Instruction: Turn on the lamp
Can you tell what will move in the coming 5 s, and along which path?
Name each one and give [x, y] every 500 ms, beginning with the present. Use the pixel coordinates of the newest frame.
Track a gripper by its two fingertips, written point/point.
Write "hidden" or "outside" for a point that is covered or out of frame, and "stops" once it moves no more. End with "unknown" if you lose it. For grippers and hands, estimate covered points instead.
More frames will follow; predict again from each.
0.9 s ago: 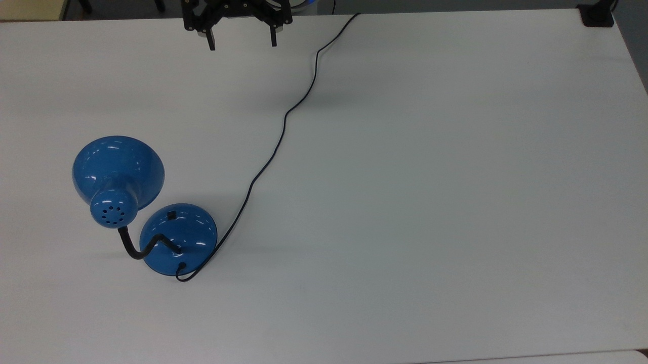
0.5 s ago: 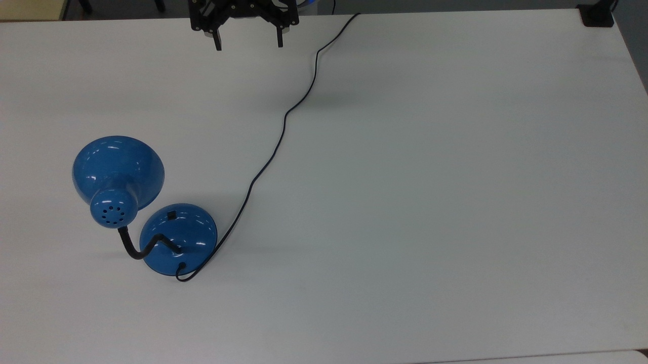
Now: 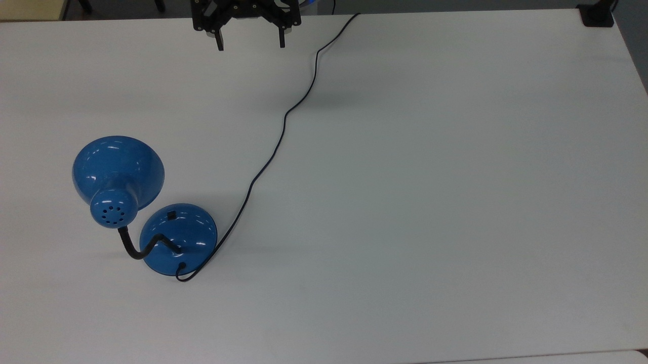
gripper: [223, 46]/[279, 42] [223, 47]/[279, 43] [197, 67]/[249, 62] [191, 143]/[203, 143] [181, 188]/[182, 188] [177, 207]/[177, 207] [179, 211]/[179, 211] [177, 214]/[178, 214] [177, 215]/[178, 215] [176, 219]/[176, 219] [159, 219]/[159, 219]

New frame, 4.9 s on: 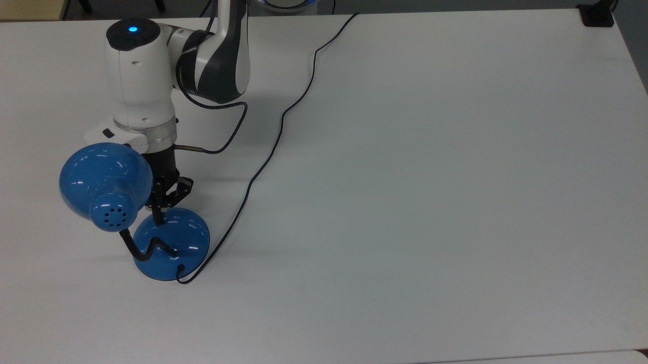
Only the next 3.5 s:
gripper: [161, 219]/[161, 219] [158, 220]/[159, 220] [159, 220]/[159, 220] [159, 221]/[160, 221] [159, 222]/[159, 222] [163, 214]/[164, 214] [179, 167]/[180, 167] [187, 82]/[217, 76]

